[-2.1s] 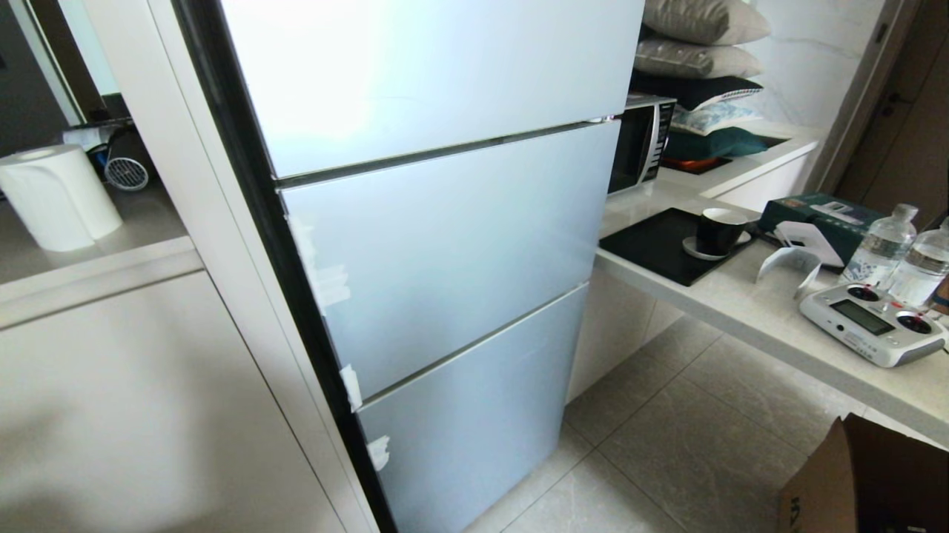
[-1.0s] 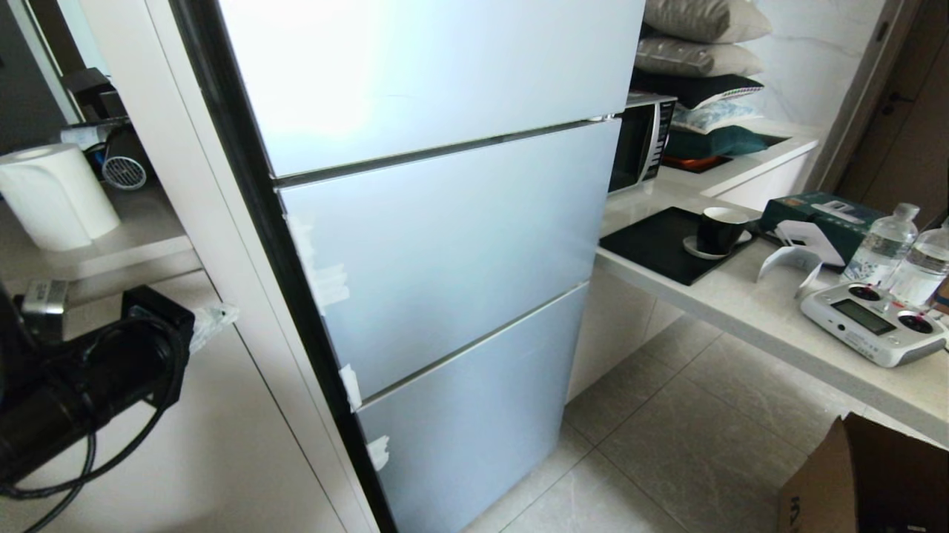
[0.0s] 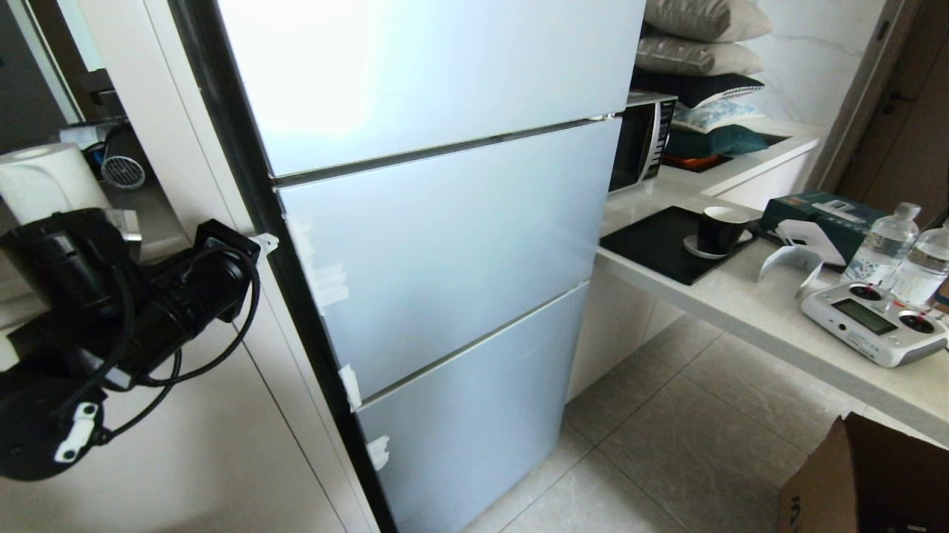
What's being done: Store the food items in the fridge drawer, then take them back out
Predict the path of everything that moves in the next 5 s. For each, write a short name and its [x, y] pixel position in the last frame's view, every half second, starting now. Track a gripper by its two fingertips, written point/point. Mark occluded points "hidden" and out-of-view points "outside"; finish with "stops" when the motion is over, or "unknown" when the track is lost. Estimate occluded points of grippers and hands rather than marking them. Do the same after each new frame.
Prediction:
silver fridge door: [451, 255] [451, 255] [452, 256] [455, 262] [459, 267] [468, 278] [460, 268] [452, 257] stops
robot's left gripper: [262, 227]/[263, 225] [270, 225]/[271, 223] [288, 229]/[289, 227] [309, 238]/[310, 236] [305, 245]/[306, 243] [335, 271]/[336, 269] [273, 218]/[274, 216] [233, 208]/[234, 206] [300, 228]/[302, 226] [289, 233]/[290, 231] [256, 216]/[257, 214]

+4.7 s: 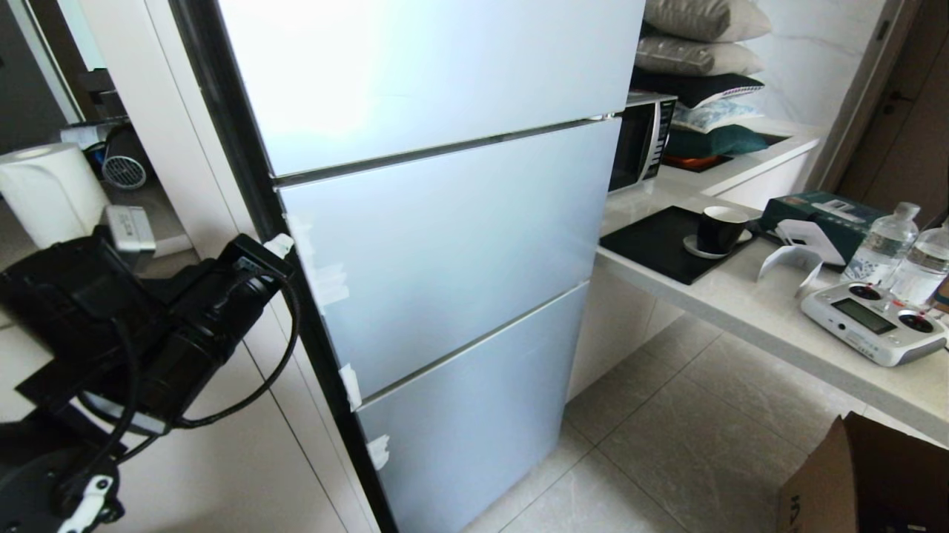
silver fridge door: [451, 255] [451, 255] [451, 255] [454, 260] [457, 263] [479, 278] [505, 295] [587, 292] [678, 285] [762, 278] [764, 274]
robot's left gripper: [269, 225]/[271, 223] [244, 210]/[246, 208] [271, 219]/[273, 217] [301, 230]/[302, 229] [307, 232]/[308, 231] [335, 245]/[337, 243] [393, 275]/[395, 273] [395, 293]/[397, 292] [226, 173]/[228, 172] [97, 236]/[100, 236] [34, 374]/[38, 374]

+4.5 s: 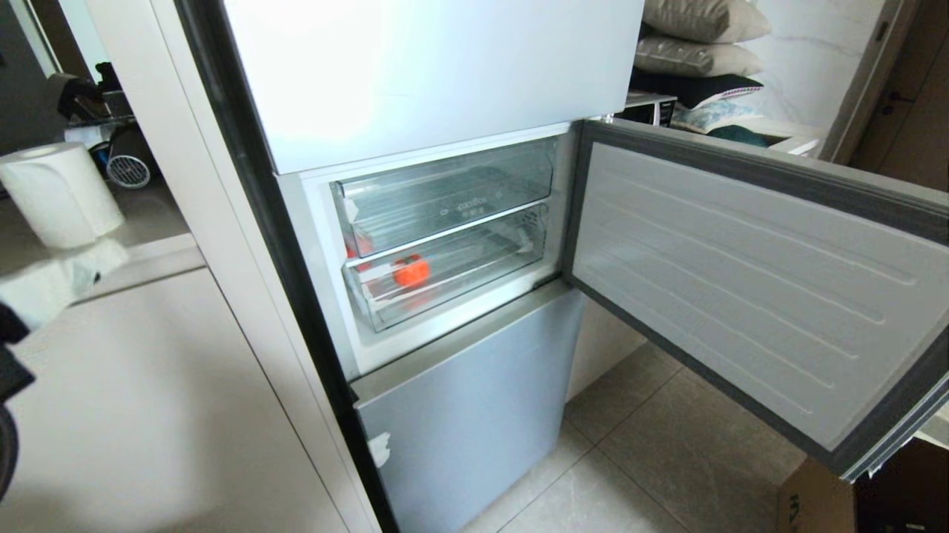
silver fridge door: [762, 278] [764, 274] [765, 271] [765, 271] [765, 271] [765, 271] [765, 271] [765, 271] [774, 273] [829, 287] [898, 318]
clear plastic fridge drawer: [446, 266] [446, 266] [446, 266] [446, 266] [446, 266] [446, 266] [446, 266] [446, 266] [459, 265] [547, 265] [677, 281]
orange-red tomato: [411, 271] [411, 271] [411, 271] [411, 271] [411, 271] [411, 271] [411, 271] [411, 271] [422, 270] [500, 268] [611, 276]
red apple: [356, 249] [356, 249] [356, 249] [356, 249] [356, 249] [356, 249] [356, 249] [356, 249] [368, 247] [450, 242] hidden
robot's left gripper: [100, 220]/[102, 219] [40, 372]/[44, 372] [9, 469]/[14, 468] outside outside outside stops

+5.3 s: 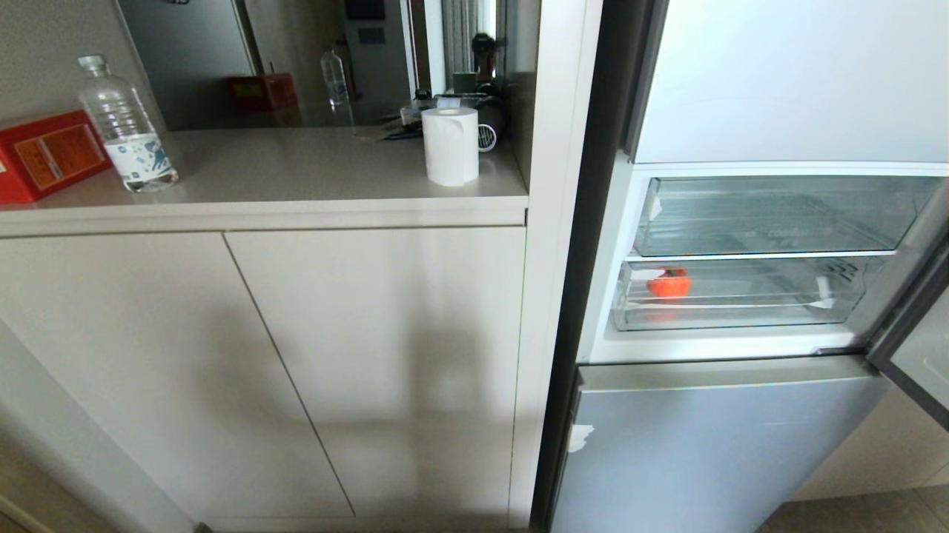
robot's right gripper: outside outside outside [791, 345]/[805, 344] [694, 325]/[736, 321] [652, 310]/[704, 306] [636, 309]/[690, 304] [632, 301]/[686, 298] [629, 293]/[684, 290] [618, 283]/[672, 281] [617, 285]/[668, 283]

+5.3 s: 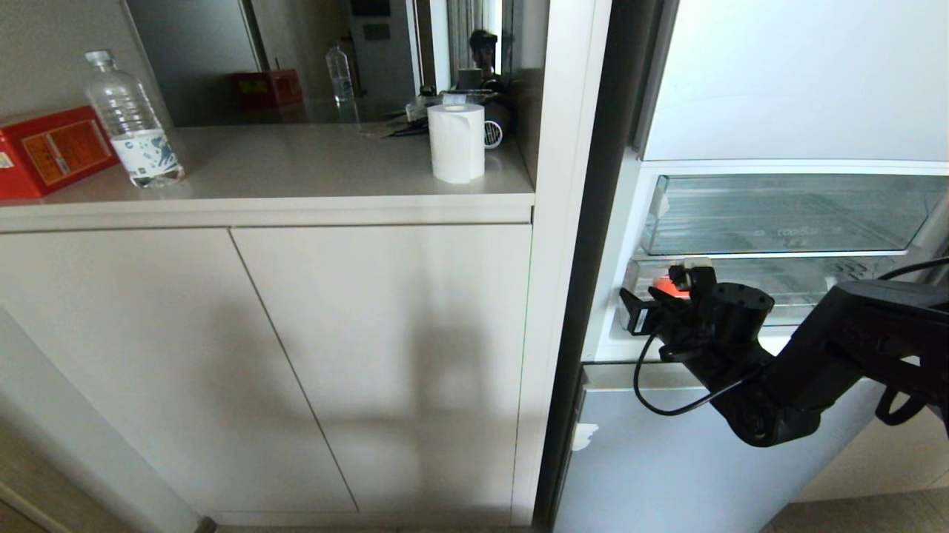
clear plastic fridge drawer: [753, 293] [754, 293] [762, 299] [780, 310] [784, 315] [784, 315] [784, 315] [785, 318] [788, 326] [794, 342] [797, 347]
orange-red tomato: [675, 283] [674, 285] [680, 292] [697, 310] [706, 315] [706, 315] [706, 315] [708, 319] [716, 330] [735, 355] [742, 362]
red apple: hidden hidden [630, 255] [636, 266] [641, 271] [641, 271] [641, 271] [642, 273] [646, 280] [658, 296] [662, 302]
robot's right gripper: [615, 286]/[643, 284] [619, 280]/[623, 280] [627, 290]/[628, 290] [647, 314]/[648, 314] [649, 353]/[685, 351] [704, 332]/[766, 332] [760, 282]/[836, 283] [735, 264]/[802, 262] [726, 286]/[788, 286] [765, 317]/[835, 322] [767, 313]/[838, 318]

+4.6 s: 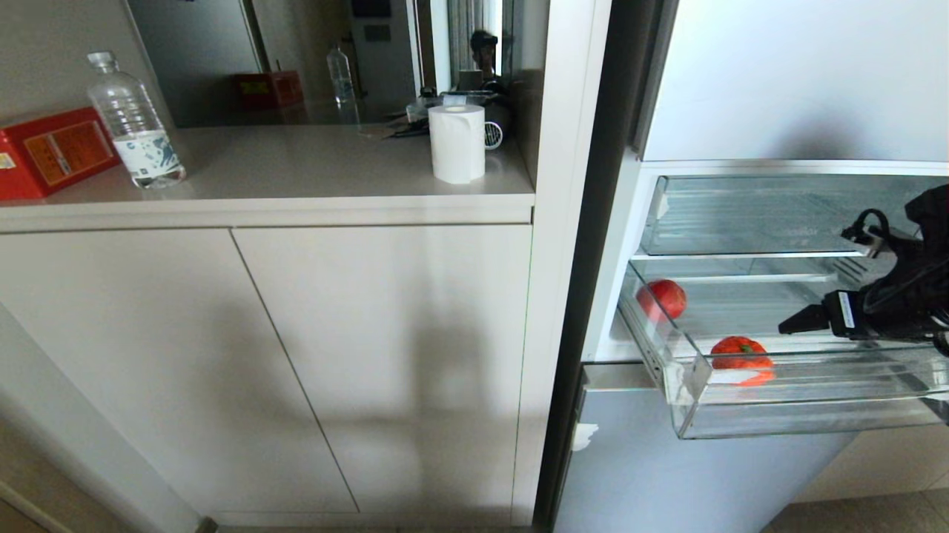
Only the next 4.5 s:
clear plastic fridge drawer: [796, 346] [797, 348] [798, 348] [798, 348] [798, 348] [798, 349] [801, 355] [804, 364] stops
orange-red tomato: [740, 361] [742, 363] [743, 363] [743, 363] [743, 363] [743, 365] [747, 370] [756, 380] [752, 361] [762, 331]
red apple: [661, 301] [663, 302] [663, 302] [663, 302] [663, 302] [663, 303] [666, 307] [673, 316] stops
robot's right gripper: [772, 318]/[844, 324] [760, 314]/[829, 319] [718, 326]/[781, 327] [698, 341]/[759, 340] [700, 349]/[762, 348] [708, 353]/[755, 352] [715, 364]/[758, 363] [727, 376]/[772, 375] [725, 366]/[769, 365] [726, 323]/[770, 326]

